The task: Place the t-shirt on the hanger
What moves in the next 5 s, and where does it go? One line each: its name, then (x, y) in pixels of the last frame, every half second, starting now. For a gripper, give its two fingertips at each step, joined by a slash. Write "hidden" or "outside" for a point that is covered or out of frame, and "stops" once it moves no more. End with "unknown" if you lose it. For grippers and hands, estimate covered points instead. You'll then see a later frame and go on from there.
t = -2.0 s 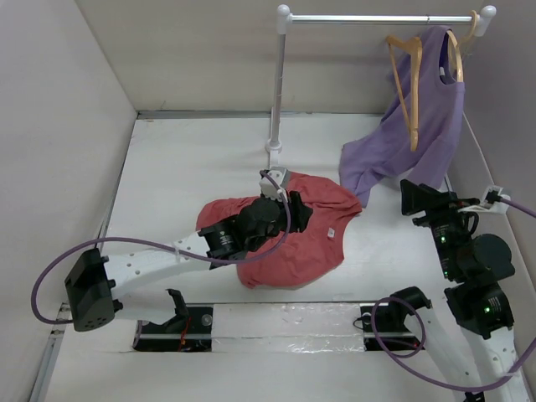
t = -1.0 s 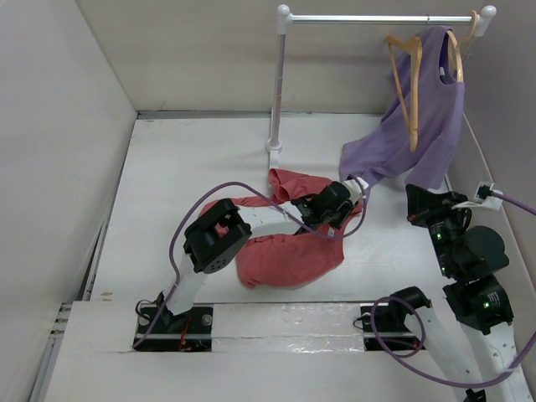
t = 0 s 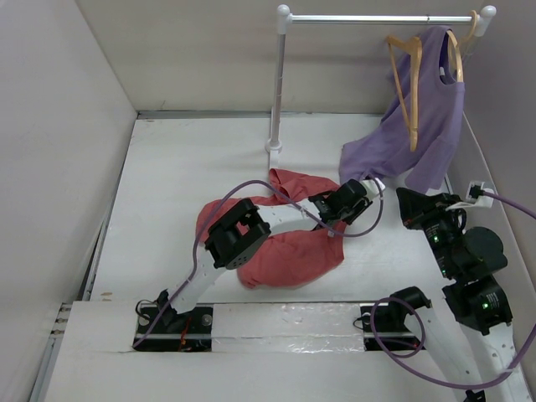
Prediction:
red t-shirt: (283, 230) (283, 230) (283, 230) (282, 230) (279, 231) (276, 231) (274, 232) (271, 229) (266, 225) (266, 236) (266, 244)
robot's left gripper: (351, 208)/(356, 213) (351, 209)/(352, 210) (345, 208)/(346, 210) (325, 185)/(326, 185) (318, 184)/(319, 185) (300, 183)/(302, 184) (297, 182)/(298, 183) (296, 182)/(298, 183) (239, 145)/(241, 145) (259, 144)/(261, 145) (290, 186)/(292, 186)
robot's right gripper: (398, 187)/(399, 187) (392, 189)/(392, 189) (379, 193)/(386, 193) (346, 208)/(362, 211) (328, 206)/(341, 208) (301, 201)/(309, 201) (306, 203)/(313, 202) (310, 215)/(311, 215) (270, 171)/(270, 171) (296, 179)/(296, 179) (326, 195)/(326, 195)

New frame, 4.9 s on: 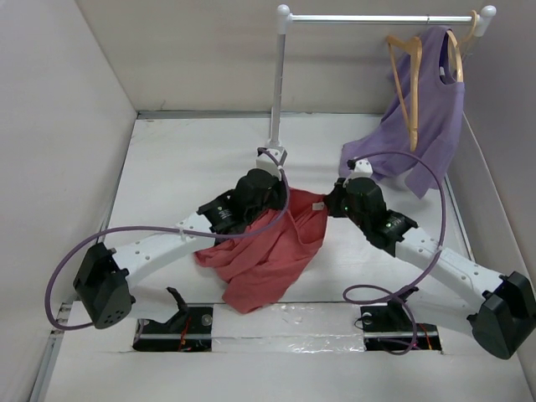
red t-shirt: (266, 243) (267, 246) (267, 249) (266, 250) (266, 250) (267, 249) (267, 246) (263, 241) (257, 237) stops
wooden hanger with metal hook: (409, 81) (409, 81) (409, 81) (409, 81) (409, 79) (417, 75) (393, 101) (365, 153) (350, 212) (351, 221) (361, 219)
robot's left gripper: (287, 188)/(288, 189) (302, 187)/(303, 187) (302, 191)/(303, 192) (302, 198)/(303, 198) (303, 200)/(304, 200) (301, 197)/(302, 197) (300, 195)/(302, 196) (273, 168)/(275, 168) (272, 158)/(273, 158) stops
robot's right gripper: (326, 198)/(326, 198) (331, 175)/(339, 175) (408, 60)/(434, 65) (406, 81)/(424, 85) (407, 82)/(410, 82) (414, 78)/(417, 79) (402, 98)/(405, 99) (359, 163)/(361, 163) (355, 218)/(357, 217) (354, 227)/(356, 226) (365, 225)/(367, 224)

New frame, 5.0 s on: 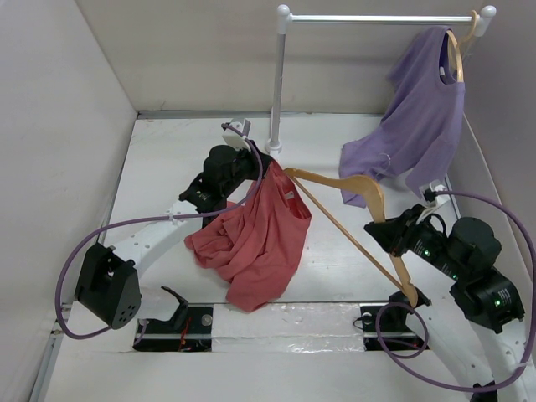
red t-shirt: (255, 236) (255, 236) (255, 228) (246, 219) (245, 218) (243, 207) (241, 195) (244, 183) (245, 182) (246, 185) (246, 188)
wooden hanger with metal hook: (361, 219) (348, 226) (327, 205) (296, 201) (277, 198) (258, 179) (251, 163) (260, 158) (264, 160) (262, 159) (259, 157)
robot's left gripper: (269, 157)/(271, 157) (270, 157)/(272, 157) (274, 158)/(276, 158) (257, 151)/(258, 151) (261, 154)/(263, 154) (266, 158)/(267, 158) (271, 160)/(272, 161) (263, 153)/(274, 156) (253, 134)/(270, 128) (267, 132)/(282, 121) (271, 141)/(279, 133)
robot's right gripper: (365, 225)/(367, 224) (351, 230)/(353, 229) (328, 210)/(329, 209) (300, 208)/(303, 207) (288, 205)/(290, 203) (270, 183)/(272, 181) (255, 172)/(257, 171) (273, 166)/(275, 165) (273, 172)/(276, 170) (268, 177)/(271, 175) (264, 175)/(267, 173)

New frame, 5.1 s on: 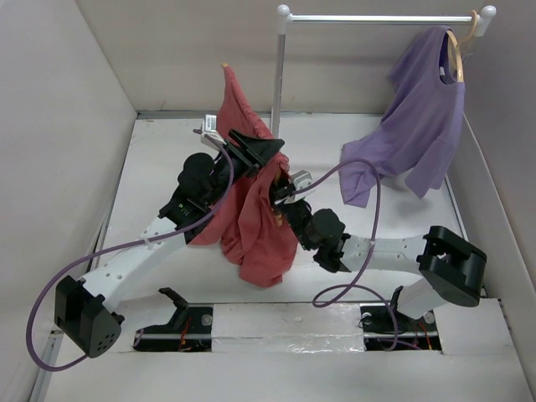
red t-shirt: (246, 189) (245, 190) (244, 191) (244, 191) (244, 190) (243, 165) (246, 159) (244, 164) (243, 163) (242, 163) (248, 192)
wooden hanger with metal hook: (259, 157) (254, 159) (250, 162) (251, 161) (250, 159) (249, 130) (248, 126) (245, 132) (246, 131) (243, 133) (247, 171)
robot's left gripper: (276, 146)/(281, 140) (270, 152)/(275, 147) (265, 153)/(269, 148) (266, 153)/(269, 148) (265, 155)/(268, 150) (264, 119)/(266, 114) (263, 119)/(263, 113) (261, 127)/(262, 122) (263, 123)/(263, 118) (256, 117)/(257, 110) (258, 163)/(258, 156)
robot's right gripper: (264, 176)/(267, 175) (259, 184)/(266, 180) (291, 209)/(291, 209) (287, 229)/(298, 223) (285, 219)/(285, 219) (294, 241)/(294, 241) (289, 230)/(306, 224) (289, 201)/(302, 195) (290, 211)/(290, 211) (283, 233)/(283, 233) (279, 218)/(279, 218)

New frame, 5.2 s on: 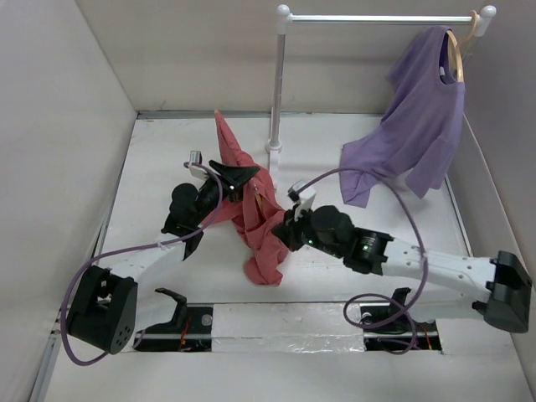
red t-shirt: (250, 202) (253, 205) (254, 206) (256, 212) (260, 224) (261, 224) (260, 224) (260, 224) (260, 223) (258, 221) (263, 220)
wooden hanger with metal hook: (249, 184) (251, 185) (253, 186) (254, 196) (255, 213) (259, 212) (260, 212) (261, 211) (262, 210) (258, 207) (268, 205)
robot's left gripper: (258, 174)/(258, 167) (259, 177)/(258, 171) (260, 179)/(259, 174) (260, 187)/(259, 181) (261, 194)/(259, 185) (265, 192)/(262, 182) (266, 194)/(263, 185) (266, 195)/(263, 185) (268, 195)/(265, 186) (266, 191)/(263, 182) (259, 168)/(258, 160)
robot's right gripper: (271, 231)/(272, 230) (286, 231)/(286, 231) (276, 231)/(276, 231) (265, 188)/(265, 188) (257, 183)/(257, 183) (257, 188)/(275, 185) (288, 196)/(288, 196) (279, 240)/(288, 234) (269, 238)/(280, 230) (269, 229)/(275, 225) (280, 225)/(284, 223)

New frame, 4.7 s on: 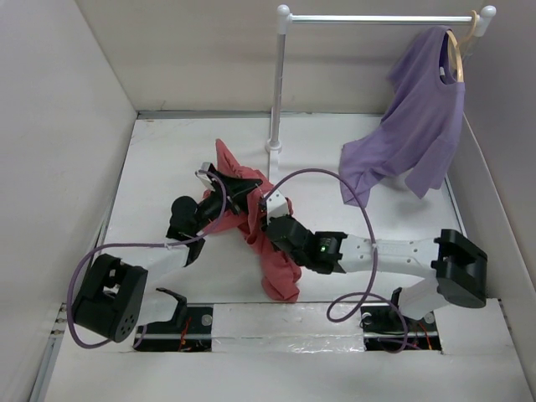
red t-shirt: (256, 220) (267, 220) (286, 221) (296, 221) (293, 221) (290, 218) (285, 216) (282, 212) (279, 214) (278, 215) (277, 209)
wooden hanger with metal hook: (255, 206) (276, 205) (299, 197) (306, 192) (305, 197) (301, 193) (298, 188) (296, 186) (290, 190) (287, 190) (281, 183)
robot's left gripper: (265, 188)/(262, 180) (244, 154)/(250, 147) (227, 163)/(241, 157) (277, 178)/(291, 183) (294, 174)/(304, 167) (300, 169)/(304, 157) (305, 160)/(305, 153) (307, 162)/(307, 157) (297, 170)/(297, 165) (297, 171)/(297, 166) (290, 165)/(290, 161)
robot's right gripper: (269, 226)/(272, 224) (290, 225)/(293, 223) (310, 226)/(313, 223) (320, 207)/(323, 205) (318, 218)/(321, 216) (315, 210)/(318, 208) (308, 210)/(311, 208) (302, 219)/(314, 213) (303, 237)/(320, 225) (305, 231)/(315, 224) (313, 214)/(313, 214)

